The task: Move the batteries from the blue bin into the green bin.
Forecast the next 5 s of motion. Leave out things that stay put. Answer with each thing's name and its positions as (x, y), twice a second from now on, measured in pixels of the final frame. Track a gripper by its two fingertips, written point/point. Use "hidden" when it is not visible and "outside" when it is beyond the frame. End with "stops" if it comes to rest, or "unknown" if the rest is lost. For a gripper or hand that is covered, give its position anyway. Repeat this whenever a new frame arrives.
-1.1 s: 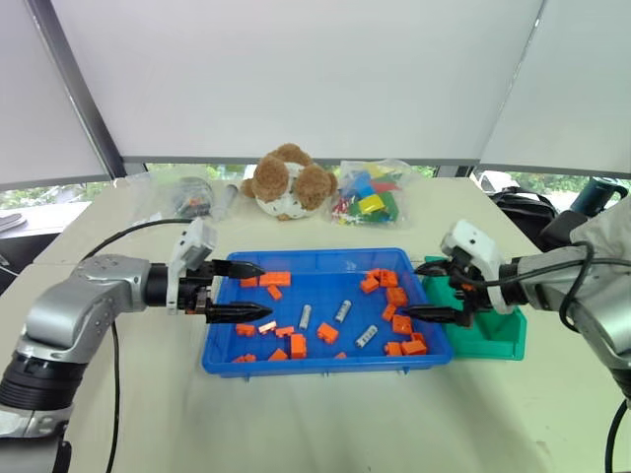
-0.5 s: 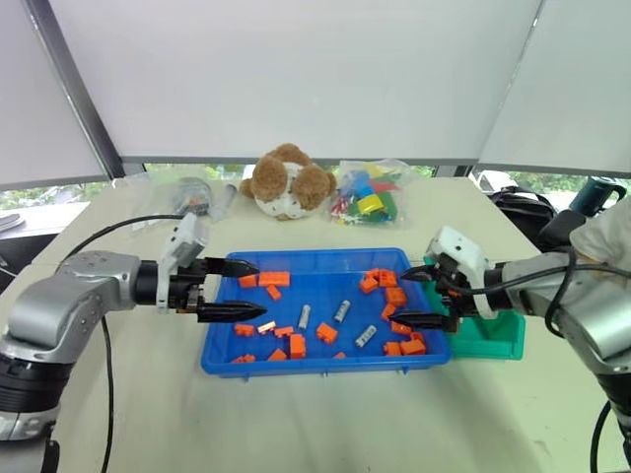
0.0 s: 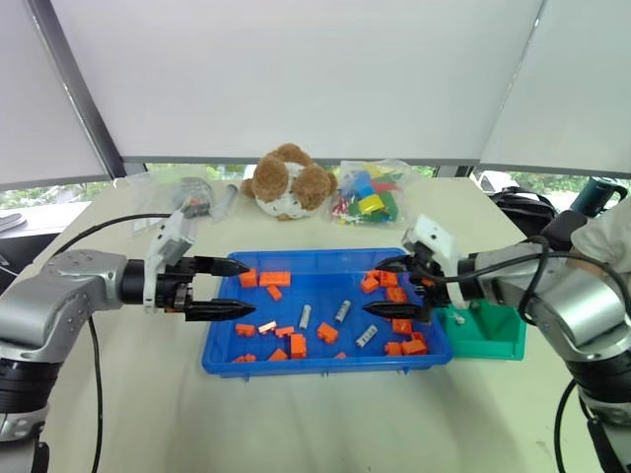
gray AA battery: (305, 316) (305, 316) (300, 316) (299, 316) (343, 291) (439, 256) (457, 306) hidden hidden hidden hidden
gray AA battery: (342, 310) hidden hidden hidden hidden (341, 310) (338, 310) (338, 310) (340, 310) (342, 310) (363, 289)
left gripper: (256, 307)/(250, 268) (257, 300)/(251, 260) (260, 303)/(252, 263) (261, 303)/(253, 264) (263, 304)/(255, 264) (267, 305)/(259, 265) (273, 305)/(267, 266) stops
right gripper: (362, 307)/(375, 267) (293, 314)/(309, 281) (295, 330)/(308, 297) (294, 331)/(305, 302) (336, 302)/(349, 280) (426, 260)/(450, 240) (424, 300)/(452, 269) (335, 313)/(351, 281) (334, 317)/(349, 287) (332, 321)/(347, 294) (358, 305)/(371, 282)

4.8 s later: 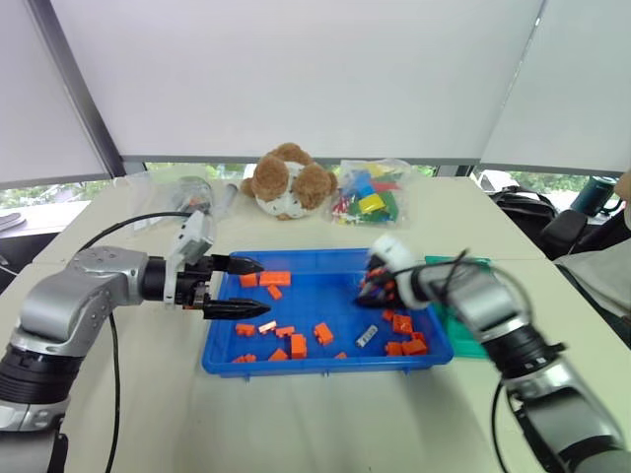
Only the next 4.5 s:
gray AA battery: (367, 336) (367, 336) (367, 336) (367, 336) (367, 336) (369, 340) (370, 322) (372, 305) (408, 257) (459, 300)
left gripper: (272, 307)/(264, 268) (273, 310)/(267, 270) (275, 312)/(269, 271) (275, 319)/(271, 277) (276, 319)/(273, 277) (277, 318)/(273, 276) (278, 318)/(273, 276) (279, 318)/(274, 275) stops
right gripper: (353, 301)/(365, 280) (365, 311)/(380, 285) (378, 322)/(395, 291) (356, 343)/(379, 313) (350, 349)/(370, 315) (369, 357)/(380, 318) (369, 335)/(378, 306) (369, 313)/(377, 294) (407, 261)/(414, 252) (457, 292)/(475, 270)

